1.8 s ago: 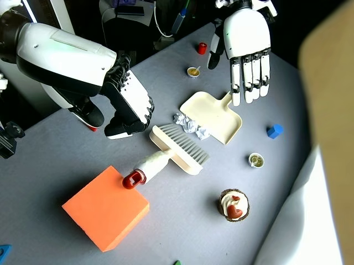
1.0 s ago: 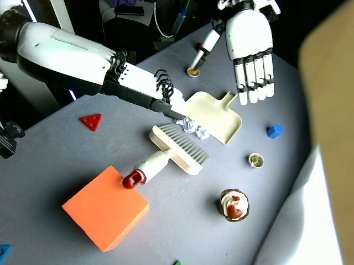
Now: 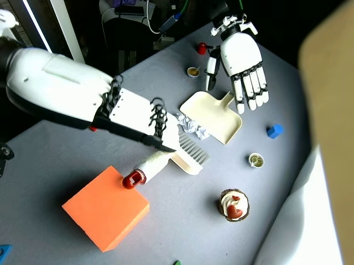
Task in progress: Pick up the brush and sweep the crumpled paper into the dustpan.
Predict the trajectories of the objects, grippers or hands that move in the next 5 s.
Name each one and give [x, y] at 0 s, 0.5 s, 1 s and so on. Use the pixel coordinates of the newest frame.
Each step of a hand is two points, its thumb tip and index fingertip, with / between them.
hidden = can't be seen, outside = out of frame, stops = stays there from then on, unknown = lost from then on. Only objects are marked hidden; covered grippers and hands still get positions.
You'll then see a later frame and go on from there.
cream dustpan: [213, 116] [213, 116] [213, 116] [209, 113] [207, 109] [211, 113] [211, 119] [212, 120] [214, 122] stops
left robot hand: [100, 121]/[173, 151] [100, 126]/[172, 157] [100, 128]/[175, 158] [98, 130]/[175, 159] [97, 132]/[174, 158] [96, 133]/[171, 153] [95, 141]/[168, 148] [104, 137]/[171, 146] [114, 133]/[175, 143] [123, 134]/[179, 146] [130, 150]/[181, 170]
right robot hand: [209, 89]/[241, 113] [215, 92]/[244, 113] [217, 91]/[243, 110] [220, 91]/[239, 106] [225, 91]/[238, 103] [231, 94]/[244, 106] [231, 98]/[244, 111] [233, 100]/[246, 112] [235, 101]/[249, 113] stops

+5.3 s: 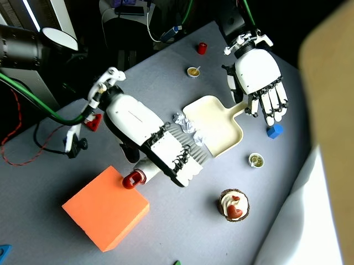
cream brush with red handle tip: [169, 155] [167, 152] [165, 150] [163, 147] [164, 141] [166, 135] [169, 116] [160, 121] [172, 117] [183, 112] [191, 108]
left robot hand: [134, 160]/[183, 185] [136, 166]/[171, 184] [137, 171]/[160, 183] [140, 175]/[152, 181] [146, 171]/[154, 170] [152, 168]/[157, 160] [153, 145]/[153, 123] [143, 148]/[145, 125] [156, 142]/[157, 119] [169, 136]/[169, 113] [180, 131]/[178, 109]

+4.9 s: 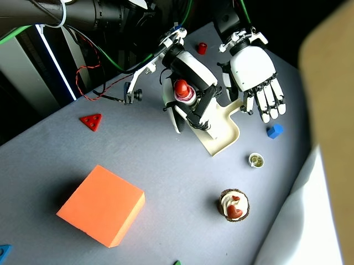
cream brush with red handle tip: [192, 108] [190, 105] [191, 104] [194, 103] [198, 102] [202, 100] [205, 97] [181, 126] [170, 129] [164, 130] [165, 142]
left robot hand: [180, 131]/[178, 109] [181, 130]/[176, 108] [182, 131]/[177, 107] [184, 132]/[179, 106] [187, 128]/[183, 106] [191, 125]/[185, 104] [194, 126]/[185, 102] [163, 160]/[155, 137] [152, 163]/[144, 142] [148, 161]/[144, 142] [145, 160]/[166, 152]

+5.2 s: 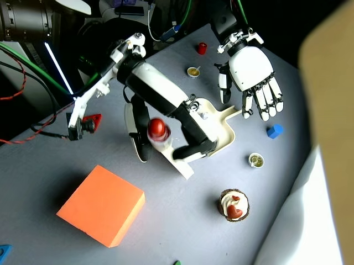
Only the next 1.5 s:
cream brush with red handle tip: [165, 146] [145, 174] stops
left robot hand: [144, 160]/[175, 156] [147, 152]/[230, 165] [123, 131]/[205, 141] [98, 110]/[180, 117]
right robot hand: [225, 102]/[247, 116] [233, 102]/[258, 116] [233, 101]/[258, 118] [232, 99]/[258, 119]

